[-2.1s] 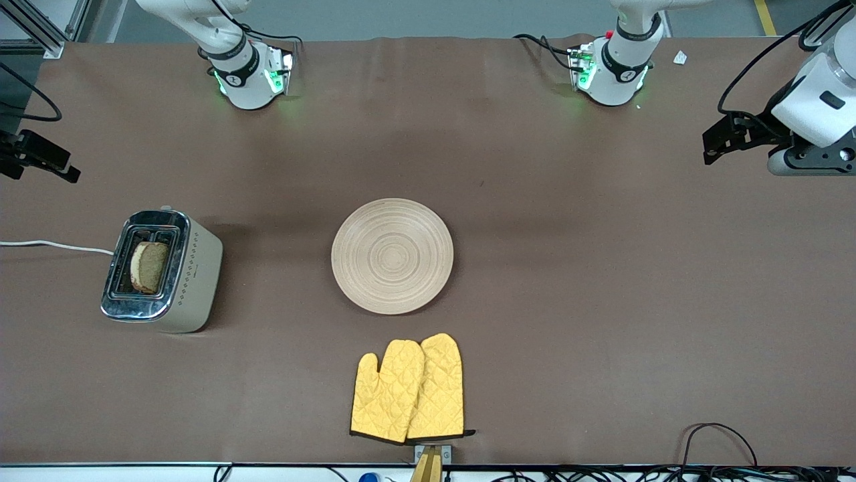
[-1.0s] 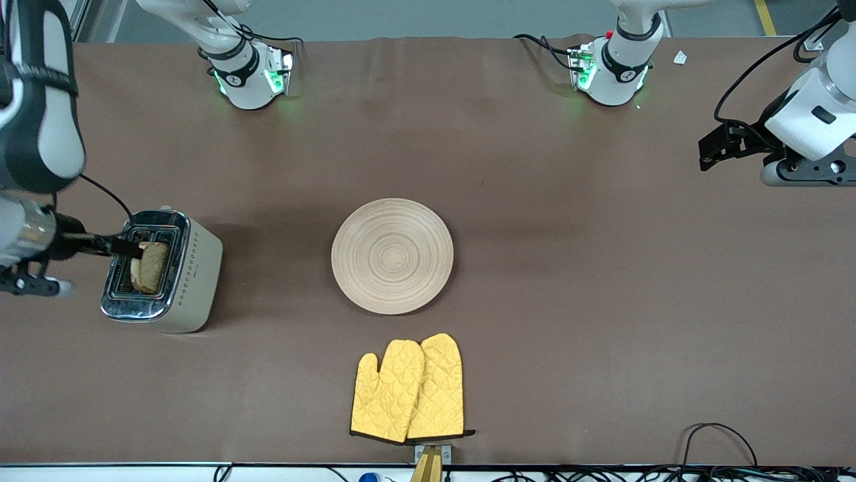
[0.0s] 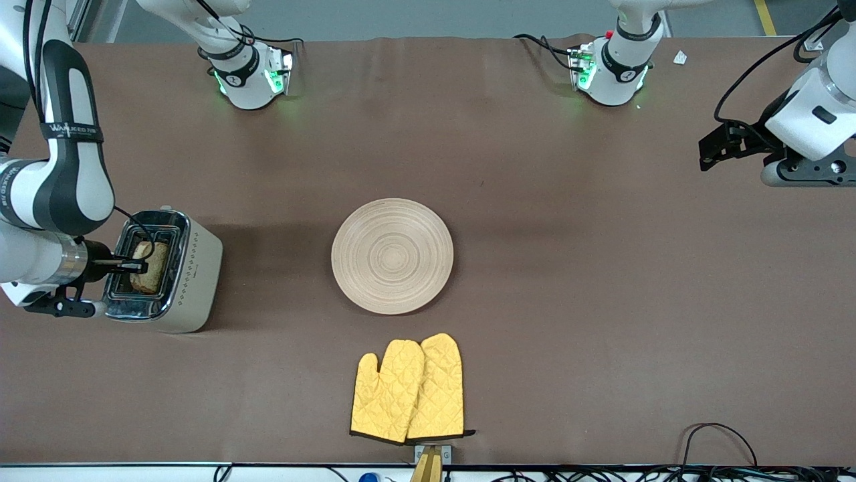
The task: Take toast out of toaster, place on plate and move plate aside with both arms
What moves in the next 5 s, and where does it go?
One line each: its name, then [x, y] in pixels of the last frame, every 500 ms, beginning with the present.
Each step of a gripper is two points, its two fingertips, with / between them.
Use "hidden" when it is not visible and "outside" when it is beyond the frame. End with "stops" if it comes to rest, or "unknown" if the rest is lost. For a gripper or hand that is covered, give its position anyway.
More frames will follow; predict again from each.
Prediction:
slice of toast: [148, 268] [129, 248] [202, 238] [313, 244] [397, 249] [403, 257] [384, 264] stops
robot's left gripper: [704, 166]/[762, 166] [707, 166]/[765, 166] [711, 167]/[769, 166] [712, 167]/[770, 166] [711, 168]/[769, 168] [710, 169]/[768, 168] [710, 169]/[768, 169] [686, 178]/[739, 181] [627, 220]/[665, 233] [573, 254]/[599, 268] [521, 262]/[540, 272]
robot's right gripper: [139, 267]/[143, 267] [105, 244]/[108, 244] [181, 232]/[186, 232] [312, 246]/[316, 245] [391, 245]/[394, 245] [388, 255]/[395, 257] [316, 271]/[349, 275] [211, 268]/[250, 272] [110, 240]/[156, 244] [47, 195]/[95, 201] [45, 177]/[95, 180]

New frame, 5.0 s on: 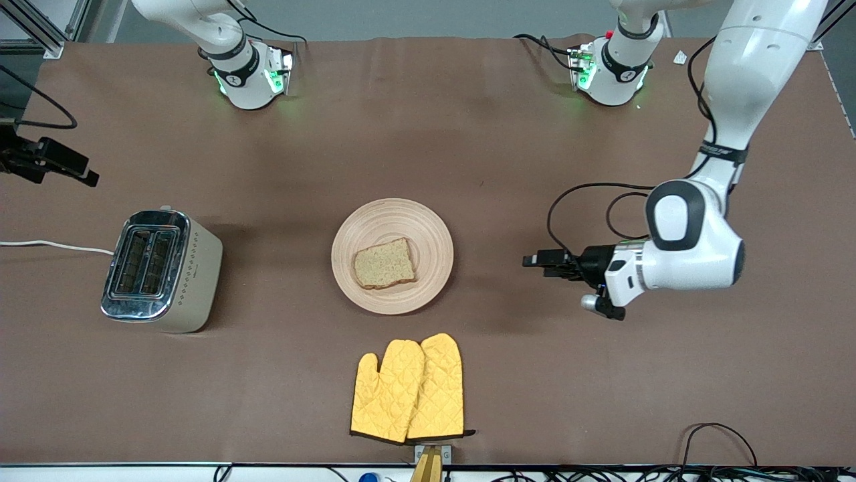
slice of toast: [384, 264] [384, 264] [384, 264] [384, 264] [384, 264] [387, 282] [429, 299] [497, 309] [573, 312] [615, 309] [613, 308]
round wooden plate: [392, 256] [392, 256] [392, 256] [392, 256] [392, 256] [395, 271] [438, 287] [506, 295] [581, 298] [622, 297] [618, 296]
robot's left gripper: [525, 261]/[545, 271] [479, 269]/[492, 275] [450, 262]/[460, 267] [447, 262]/[455, 265] [444, 261]/[448, 263] [444, 268]/[446, 268] [478, 291]/[479, 292] [578, 297]/[578, 298] [650, 296]/[651, 296] [681, 291]/[681, 292] [674, 289]/[674, 290]
robot's right gripper: [44, 178]/[94, 182] [38, 175]/[90, 178] [23, 172]/[79, 176] stops

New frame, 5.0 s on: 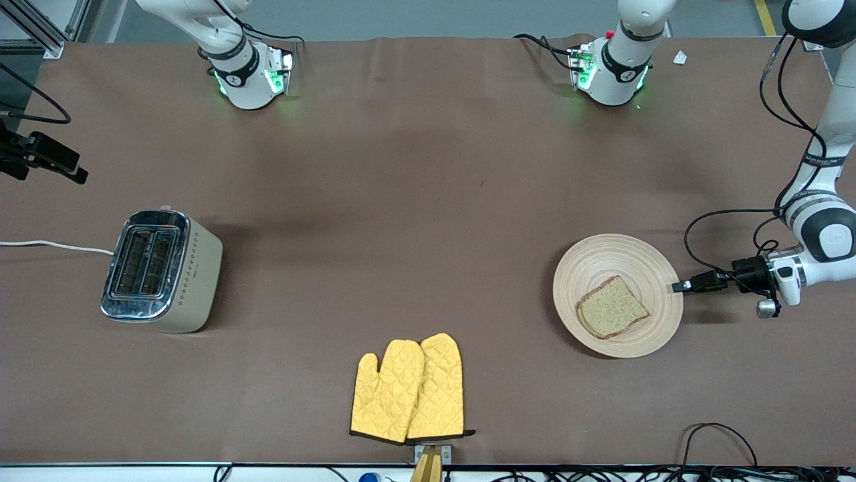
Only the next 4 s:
robot's left gripper: [674, 289]/[675, 290] [694, 295]/[700, 301] [724, 300]/[747, 309] [716, 287]/[753, 291] [705, 246]/[753, 252] [711, 195]/[769, 201] [702, 154]/[762, 159] [703, 142]/[762, 147] [705, 144]/[764, 145]

